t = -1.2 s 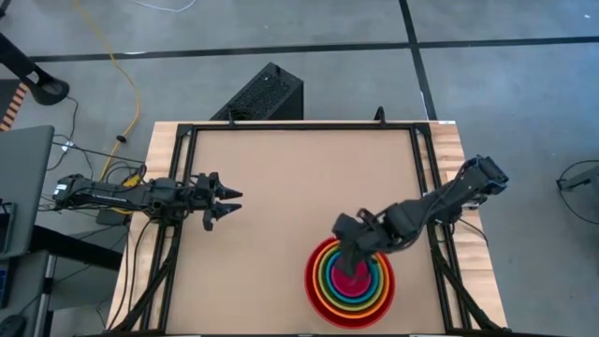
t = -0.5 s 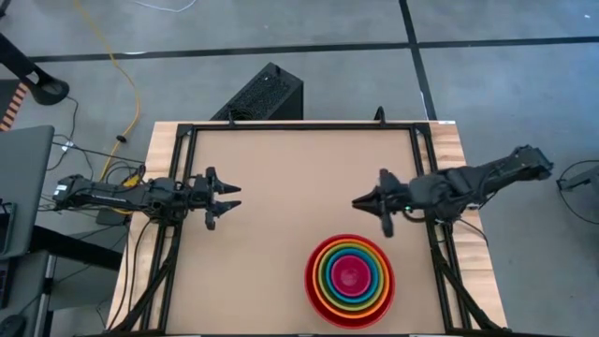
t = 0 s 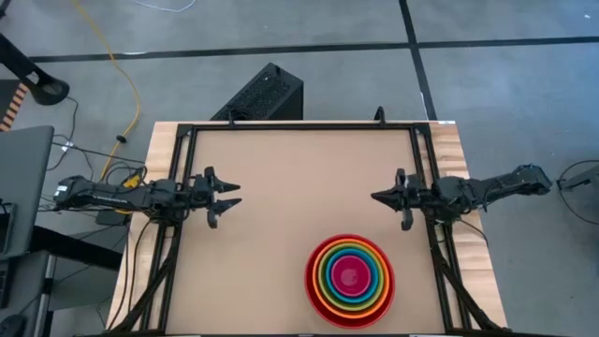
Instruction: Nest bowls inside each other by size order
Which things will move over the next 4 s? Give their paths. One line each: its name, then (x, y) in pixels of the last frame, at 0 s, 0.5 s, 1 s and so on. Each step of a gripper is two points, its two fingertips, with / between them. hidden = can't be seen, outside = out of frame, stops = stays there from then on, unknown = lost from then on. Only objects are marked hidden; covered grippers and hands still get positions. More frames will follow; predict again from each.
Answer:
robot's right gripper: (369, 198)/(369, 197) (376, 213)/(376, 213) (378, 218)/(378, 218) (375, 214)/(375, 214) stops

